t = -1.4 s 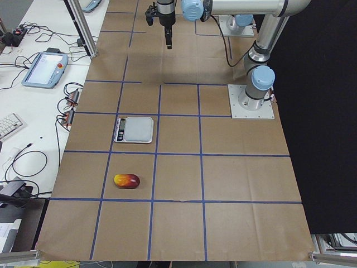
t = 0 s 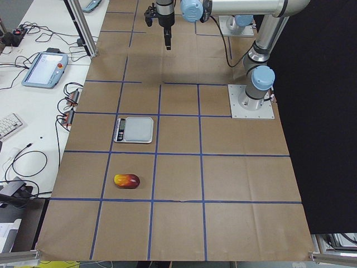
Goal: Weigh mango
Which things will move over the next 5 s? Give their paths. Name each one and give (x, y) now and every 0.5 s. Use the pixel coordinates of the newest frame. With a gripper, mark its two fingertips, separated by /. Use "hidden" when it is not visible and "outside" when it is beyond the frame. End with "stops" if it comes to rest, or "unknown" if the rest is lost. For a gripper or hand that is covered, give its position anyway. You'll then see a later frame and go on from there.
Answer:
red and yellow mango: (127, 181) (127, 181) (127, 181) (127, 181) (127, 181) (127, 181) (126, 179) (125, 168) (126, 153) (133, 127) (133, 126)
black robot gripper: (168, 50)/(167, 45) (160, 75)/(158, 71) (151, 101)/(148, 98) (132, 151)/(131, 144) (126, 176)/(126, 166) (123, 193)/(123, 181) (123, 193)/(124, 179) (121, 180)/(121, 167) (120, 163)/(122, 151) (127, 135)/(128, 125) (128, 134)/(129, 124)

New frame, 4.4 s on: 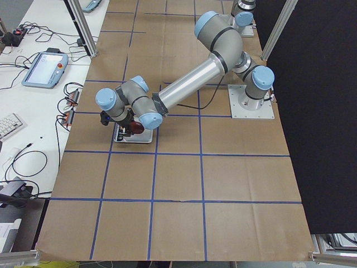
black robot gripper: (127, 136)/(128, 125) (128, 134)/(129, 124) (127, 132)/(128, 123) (125, 130)/(127, 122) (133, 101)/(132, 94) (144, 58)/(142, 54) (155, 52)/(153, 48) (162, 48)/(160, 44) stops

